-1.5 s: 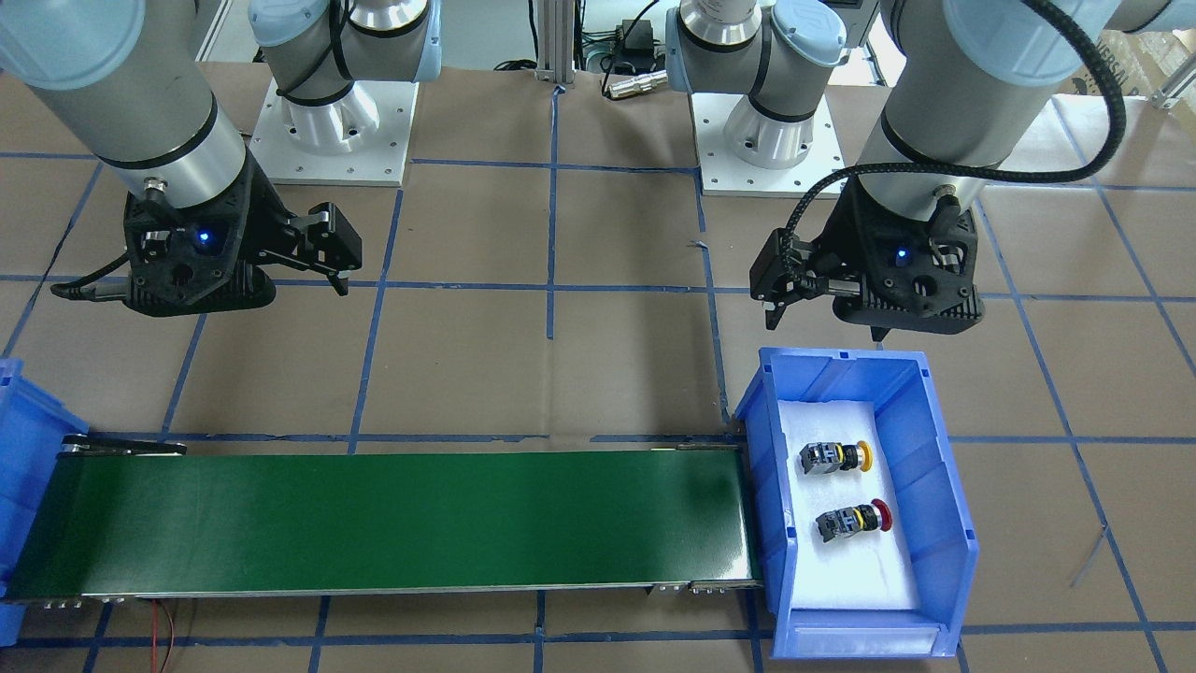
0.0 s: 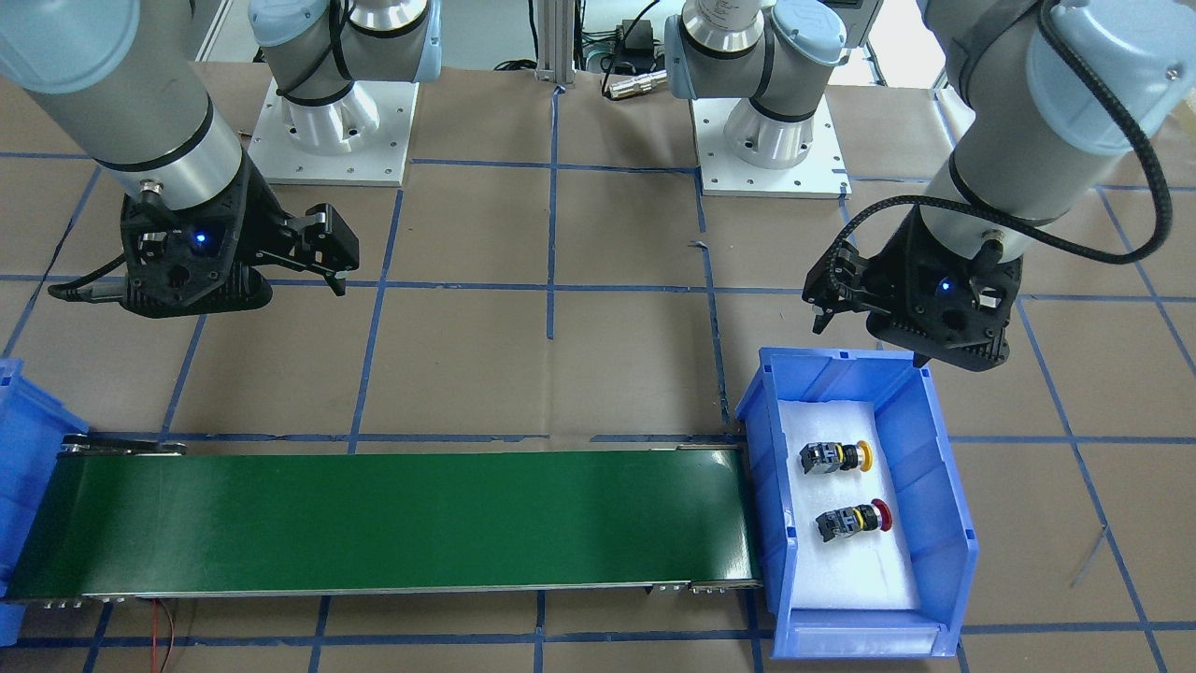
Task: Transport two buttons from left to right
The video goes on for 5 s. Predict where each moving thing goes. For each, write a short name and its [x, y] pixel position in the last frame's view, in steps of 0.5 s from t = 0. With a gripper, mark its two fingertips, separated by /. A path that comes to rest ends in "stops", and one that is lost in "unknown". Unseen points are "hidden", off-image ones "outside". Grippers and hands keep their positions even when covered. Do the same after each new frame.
robot's left gripper: [909, 357]/[819, 327] [914, 443]/[841, 390] [873, 497]/[820, 439] [851, 488]/[805, 432] [844, 482]/[811, 443] [866, 484]/[845, 466] [882, 497]/[853, 487] [777, 499]/[747, 497] [698, 523]/[669, 521] [673, 510]/[646, 508] [705, 500]/[628, 491]

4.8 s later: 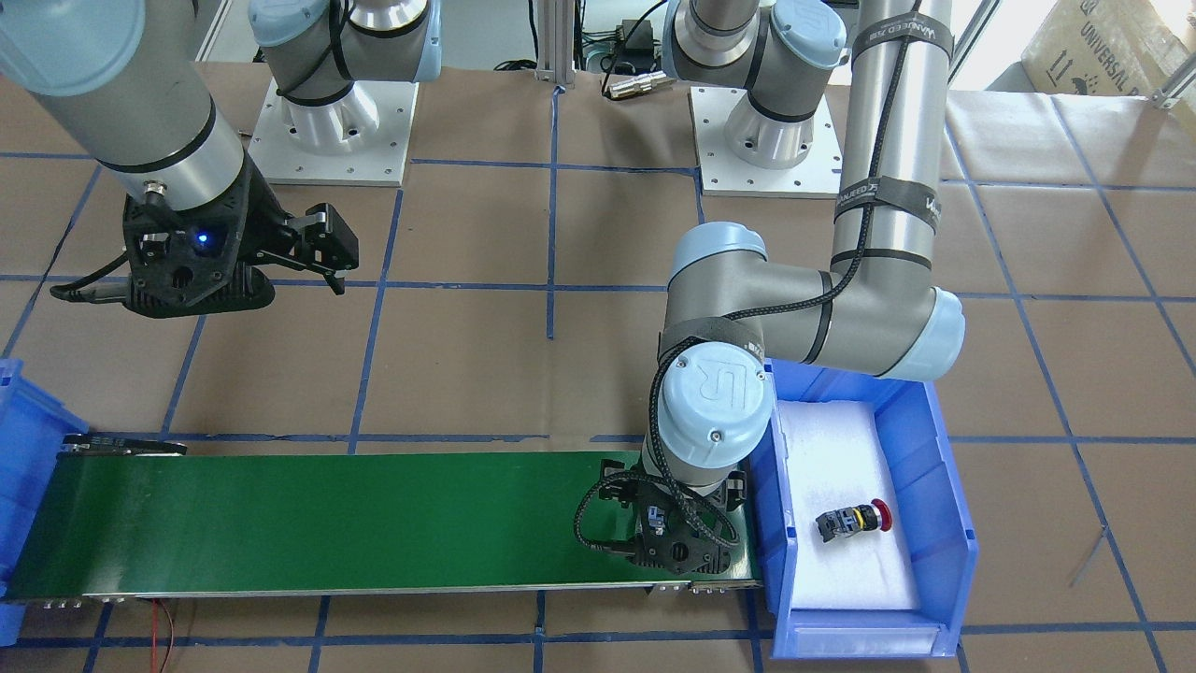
yellow-capped push button: hidden hidden [622, 503] [616, 503] [604, 503] [591, 504] [580, 505] [569, 505] [556, 506] [546, 507] [537, 507]
red-capped push button: [854, 522] [854, 522] [854, 522] [854, 522] [854, 522] [854, 522] [854, 522] [858, 523] [869, 527] [875, 519] [875, 497]
robot's left gripper: [689, 505]/[632, 500] [748, 474]/[666, 454] [824, 464]/[746, 418] [892, 503]/[835, 435] [903, 535]/[861, 461] [905, 546]/[866, 475] [897, 556]/[860, 486] [879, 567]/[847, 500] [871, 550]/[856, 520] [903, 523]/[882, 499] [854, 493]/[825, 479]

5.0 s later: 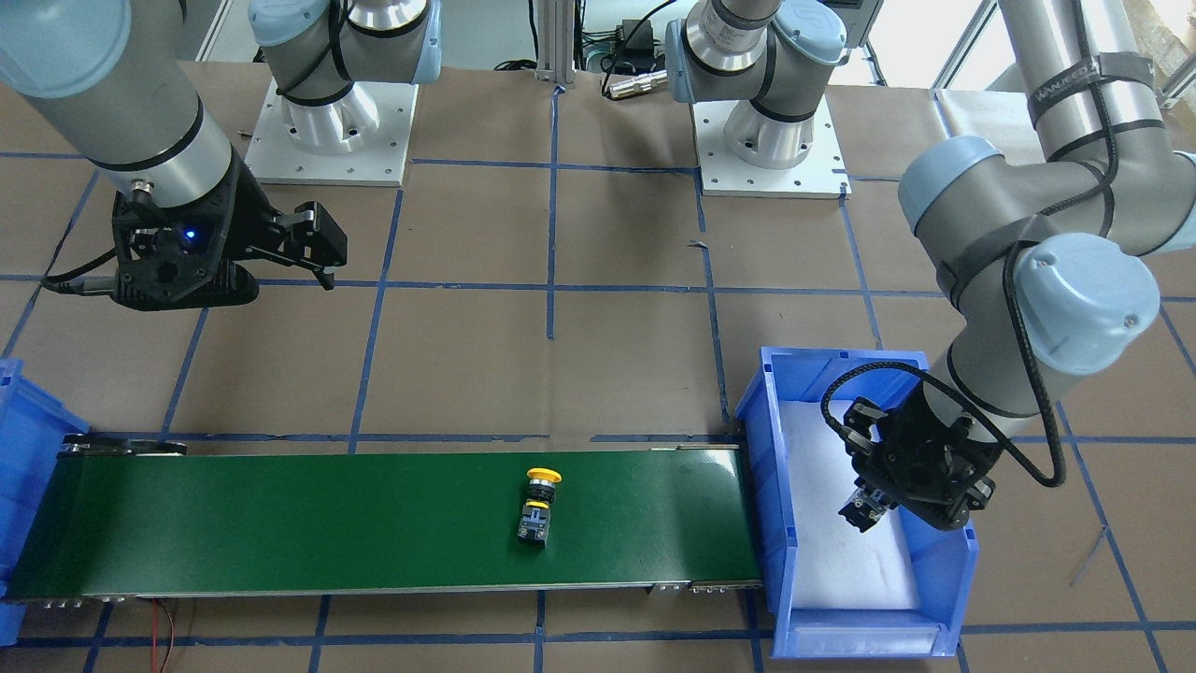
yellow-capped push button: [538, 507] [524, 507] [510, 507] [497, 507] [486, 507] [474, 508] [463, 509] [453, 509] [442, 509] [430, 509] [419, 509]
red-capped push button: [875, 497] hidden hidden hidden [630, 512] [620, 512] [609, 512] [598, 512] [588, 512] [578, 512] [567, 512]
robot's left gripper: [860, 493]/[832, 478] [739, 500]/[710, 497] [670, 504]/[644, 506] [685, 489]/[627, 494] [738, 353]/[652, 354] [767, 268]/[680, 269] [787, 268]/[701, 265] stops

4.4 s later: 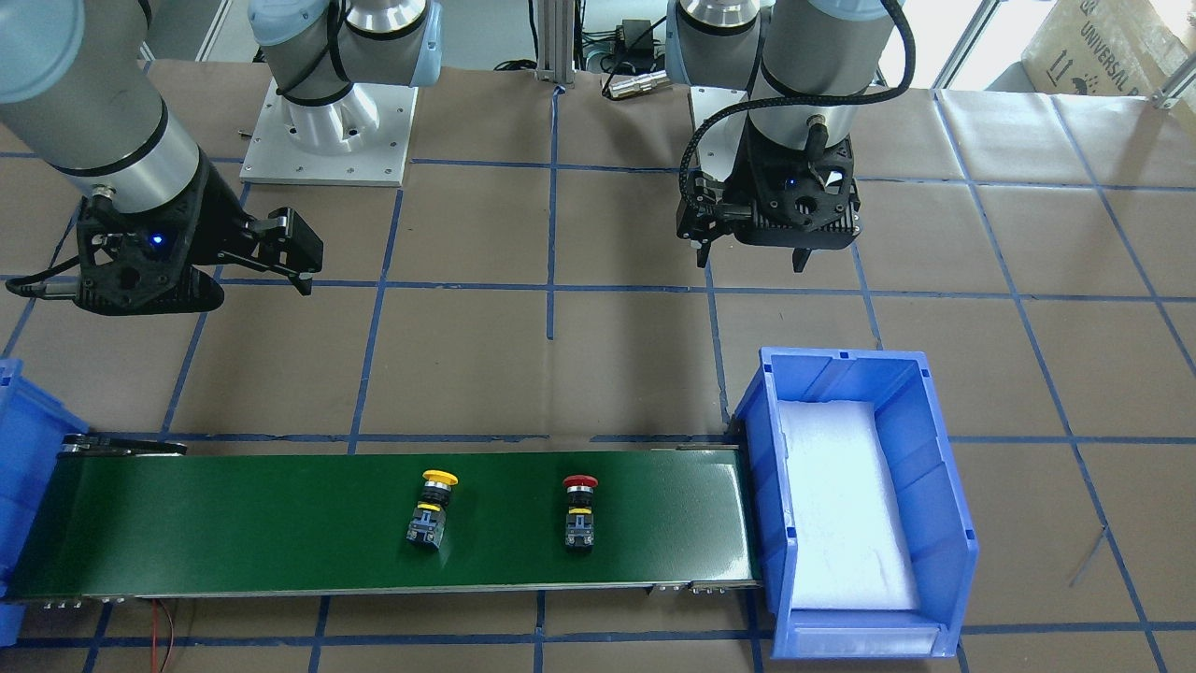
yellow-capped push button: [432, 509] [421, 509] [410, 509] [401, 510] [390, 510] [379, 510] [369, 511] [361, 512] [326, 515] [220, 526] [113, 536]
red-capped push button: [579, 512] [568, 512] [557, 512] [548, 512] [538, 513] [526, 514] [515, 514] [503, 514] [492, 514] [482, 515] [471, 516]
robot's right gripper: [303, 288]/[207, 292] [303, 288]/[207, 292] [303, 289]/[207, 294] [303, 313]/[206, 317] [310, 425]/[216, 426] [352, 483]/[264, 477] [386, 512]/[305, 499] [395, 526]/[319, 511] [378, 528]/[324, 519] [320, 537]/[289, 534] [166, 558]/[129, 558]

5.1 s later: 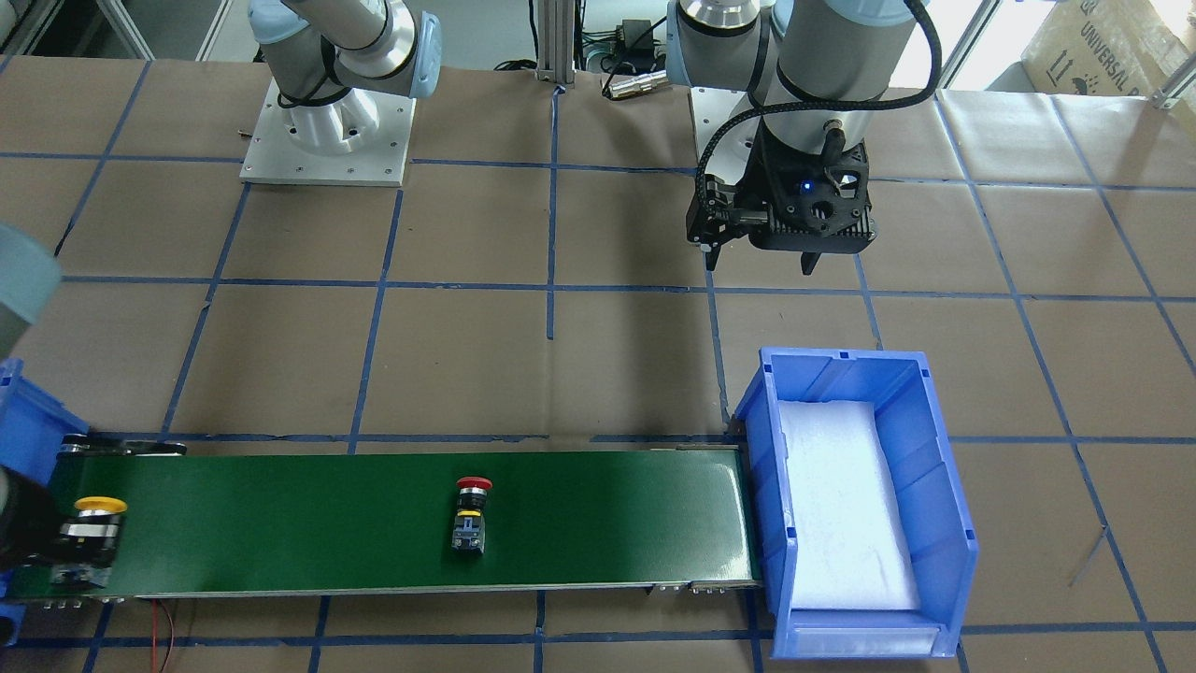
red-capped push button: [469, 516] [460, 516] [451, 516] [442, 516] [431, 516] [420, 516] [411, 516] [403, 516] [393, 517] [383, 517] [372, 518]
robot's right gripper: [118, 559]/[80, 560] outside outside outside outside outside outside [151, 505]/[53, 530] [330, 504]/[239, 522] [401, 511]/[315, 521] [400, 526]/[320, 531]

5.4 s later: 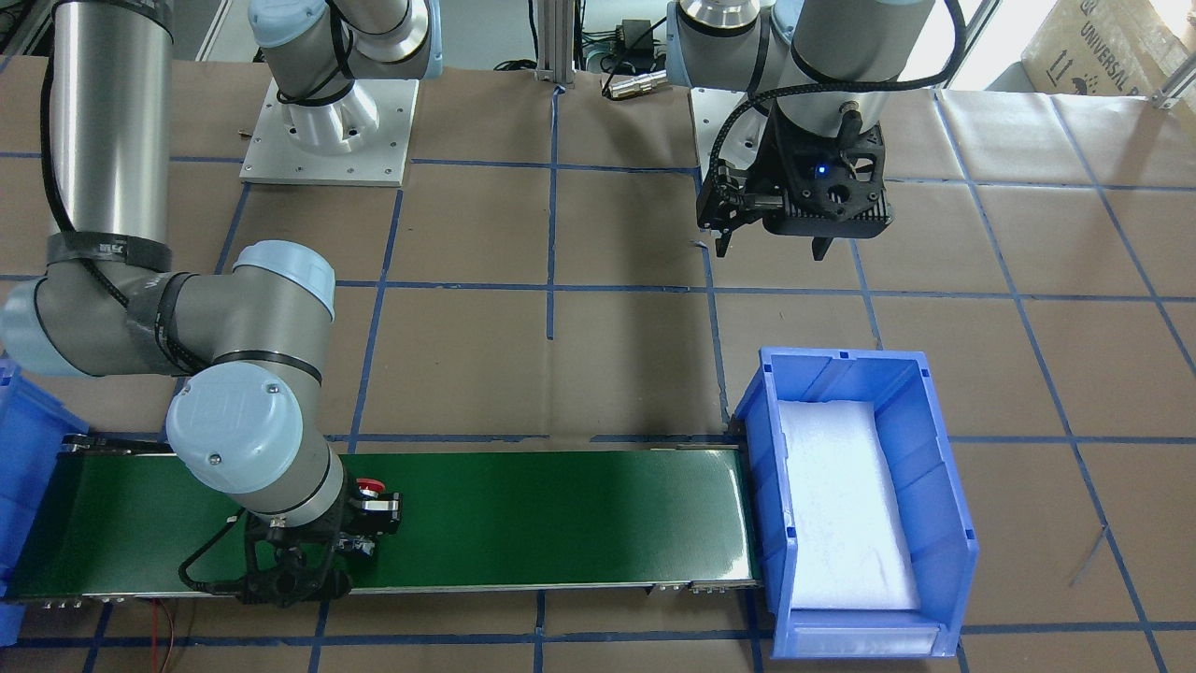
red-capped push button: [363, 518] [290, 524] [222, 529] hidden hidden hidden hidden hidden hidden hidden hidden
robot's right gripper: [379, 533]/[323, 536] [328, 534]/[297, 535] [210, 550]/[176, 551] [2, 530]/outside outside outside outside outside outside outside outside

